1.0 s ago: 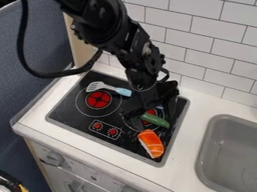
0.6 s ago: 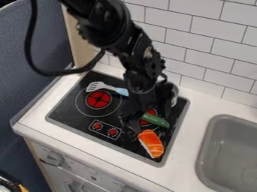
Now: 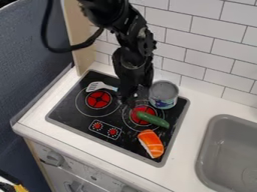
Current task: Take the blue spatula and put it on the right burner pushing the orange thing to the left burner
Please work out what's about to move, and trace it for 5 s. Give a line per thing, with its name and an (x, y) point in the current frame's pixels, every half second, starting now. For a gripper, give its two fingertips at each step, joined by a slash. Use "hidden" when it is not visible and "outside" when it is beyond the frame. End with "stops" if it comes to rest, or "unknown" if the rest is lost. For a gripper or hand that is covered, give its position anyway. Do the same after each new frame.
grey spatula with blue handle: (111, 89) (111, 89) (111, 89) (111, 89) (111, 88) (118, 82) (148, 99) (172, 137) (187, 169) (186, 170) (181, 159)
orange salmon sushi toy: (151, 144) (151, 144) (151, 144) (151, 144) (151, 144) (151, 144) (151, 144) (151, 144) (151, 144) (148, 140) (144, 135)
black robot gripper: (131, 107)/(144, 92) (126, 101)/(132, 88) (124, 101)/(129, 87) (124, 98)/(127, 89) (124, 96)/(126, 91) (133, 92)/(136, 86) (161, 113)/(165, 106) (186, 156)/(191, 148) (202, 188)/(208, 184) (201, 187)/(206, 184) (195, 179)/(200, 170)

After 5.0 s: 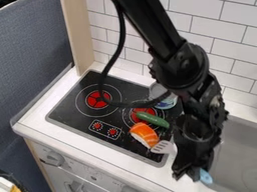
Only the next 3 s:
grey spatula with blue handle: (181, 159) (168, 138) (148, 125) (134, 116) (121, 107) (119, 110) (130, 121)
orange salmon sushi toy: (144, 135) (130, 123) (113, 114) (101, 108) (94, 104) stops
black robot gripper: (195, 179)/(200, 170) (183, 155)/(187, 147) (161, 137)/(165, 129) (147, 127)/(151, 119) (134, 116)/(137, 109) (132, 121)/(136, 114) (143, 134)/(147, 128)

